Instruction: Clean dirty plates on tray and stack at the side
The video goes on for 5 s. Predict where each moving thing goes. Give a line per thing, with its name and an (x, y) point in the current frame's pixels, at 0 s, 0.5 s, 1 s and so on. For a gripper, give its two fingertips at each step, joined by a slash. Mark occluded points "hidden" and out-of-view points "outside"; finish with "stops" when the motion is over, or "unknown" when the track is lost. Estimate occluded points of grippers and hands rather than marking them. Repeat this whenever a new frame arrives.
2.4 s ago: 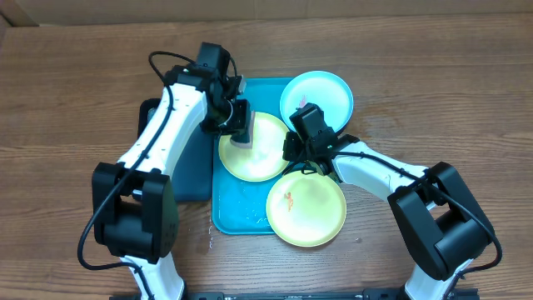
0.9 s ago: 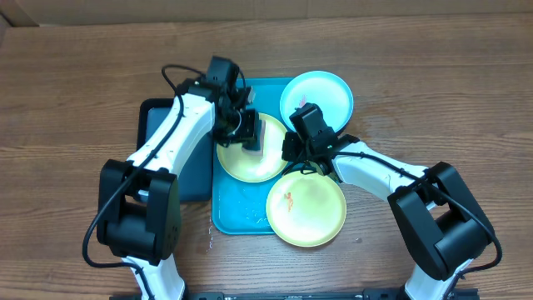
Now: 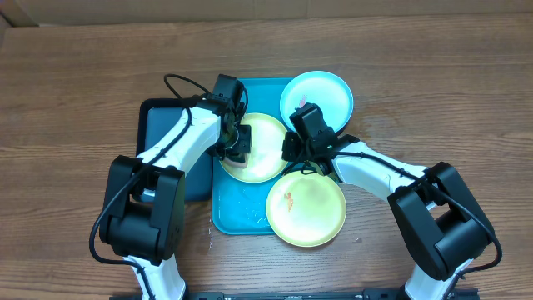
green scrub sponge: (238, 150) (255, 151) (236, 143) (243, 140) (249, 137) (202, 134) (188, 152) (186, 169) stops
plain yellow plate: (254, 148) (252, 148) (253, 147) (253, 147) (252, 147) (252, 148) (252, 148) (252, 148) (252, 148) (254, 150) (243, 133)
robot's left gripper: (240, 150)/(241, 150) (254, 149)/(254, 149) (238, 147)/(238, 147) (240, 153)/(241, 153) (257, 147)/(257, 147) (194, 129)/(194, 129) (182, 166)/(187, 165) (155, 147)/(189, 135) (82, 127)/(122, 95) stops

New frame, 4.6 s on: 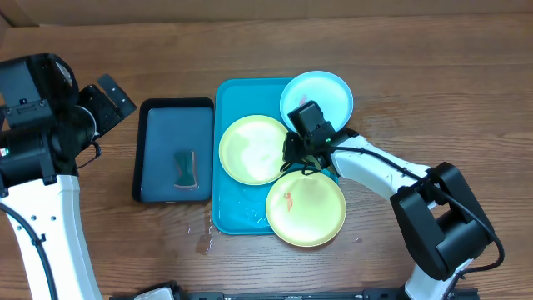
plain yellow plate: (255, 150) (240, 129) (225, 108) (204, 106) (182, 109) (171, 99) (154, 87) (150, 71) (153, 61) (157, 52) (162, 55)
robot's right gripper: (292, 151)/(292, 151) (288, 132)/(289, 132) (268, 104)/(269, 104) (232, 100)/(233, 100) (220, 105)/(220, 105) (209, 83)/(209, 83) (187, 69)/(187, 69) (185, 52)/(185, 52) (179, 48)/(179, 48) (182, 43)/(182, 43) (202, 47)/(202, 47)

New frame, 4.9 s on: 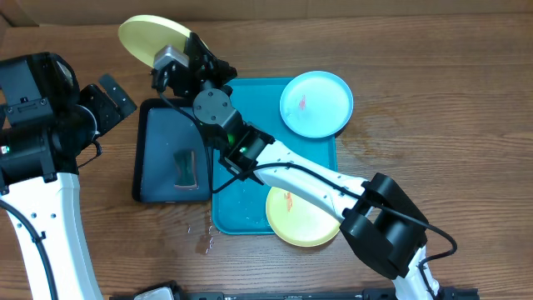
plain yellow plate: (160, 45) (172, 95) (241, 63) (377, 58) (407, 109) (404, 137) (389, 138) stops
robot's right gripper: (197, 39)/(197, 39) (213, 83)/(213, 83) (292, 60)/(293, 60) (419, 83)/(419, 83) (451, 132)/(451, 132) (436, 160)/(436, 160) (414, 164)/(416, 165) (398, 159)/(413, 170) (394, 170)/(409, 179) (359, 195)/(376, 201) (340, 207)/(357, 212)

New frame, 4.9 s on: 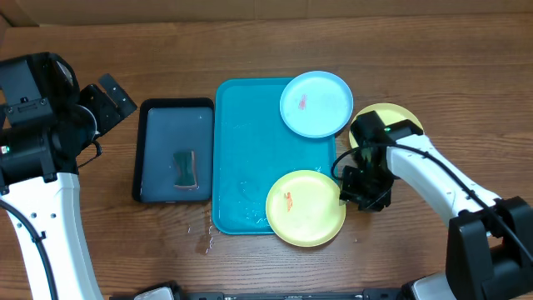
yellow plate with red stain: (306, 208) (306, 208) (306, 208) (304, 209) (301, 212) (290, 195) (278, 178) (271, 169) stops
robot's right gripper: (341, 206)/(359, 210) (334, 214)/(349, 217) (340, 220)/(350, 222) (338, 225)/(347, 226) (339, 222)/(339, 222) (317, 183)/(317, 183) (311, 176)/(311, 176) (302, 174)/(316, 178) (307, 174)/(319, 177) (302, 186)/(307, 188) (302, 168)/(307, 169)

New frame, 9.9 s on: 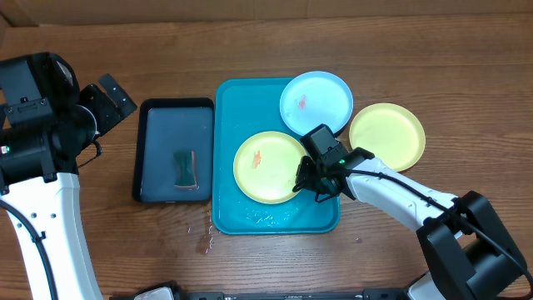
robot's left gripper: (86, 126)/(125, 94) (86, 126)/(125, 94) (86, 126)/(125, 94) (86, 127)/(125, 94) (88, 128)/(126, 96) (155, 160)/(179, 151) (155, 161)/(176, 154) (159, 166)/(180, 160) (174, 164)/(189, 161) (176, 170)/(189, 167) (176, 169)/(190, 166)

